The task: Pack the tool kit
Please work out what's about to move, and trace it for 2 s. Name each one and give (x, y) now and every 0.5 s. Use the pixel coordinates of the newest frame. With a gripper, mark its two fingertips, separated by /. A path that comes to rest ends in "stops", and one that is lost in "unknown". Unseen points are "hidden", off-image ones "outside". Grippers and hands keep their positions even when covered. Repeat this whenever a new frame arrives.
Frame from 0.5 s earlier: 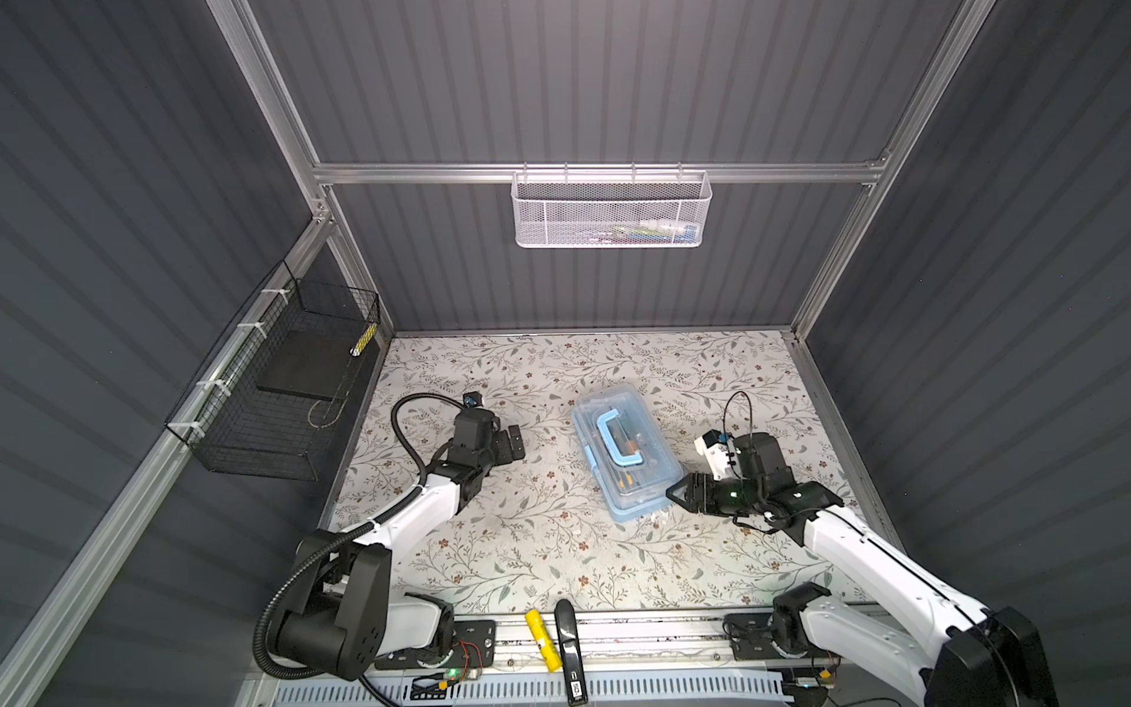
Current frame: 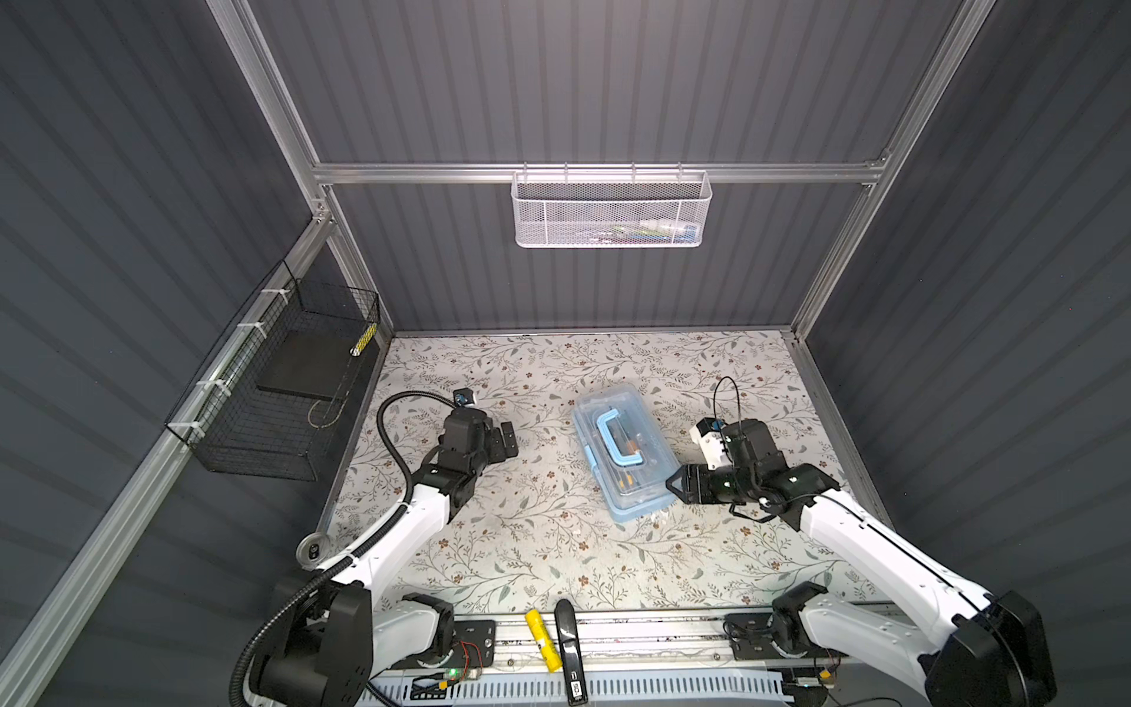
robot's left gripper: (466, 436)/(509, 427) (457, 442)/(502, 434) (457, 443)/(501, 435) (416, 453)/(462, 440) (428, 450)/(471, 443)
robot's right gripper: (667, 484)/(690, 484) (648, 475)/(670, 473) (645, 478)/(668, 475) (736, 415)/(774, 424) (746, 434)/(786, 442)

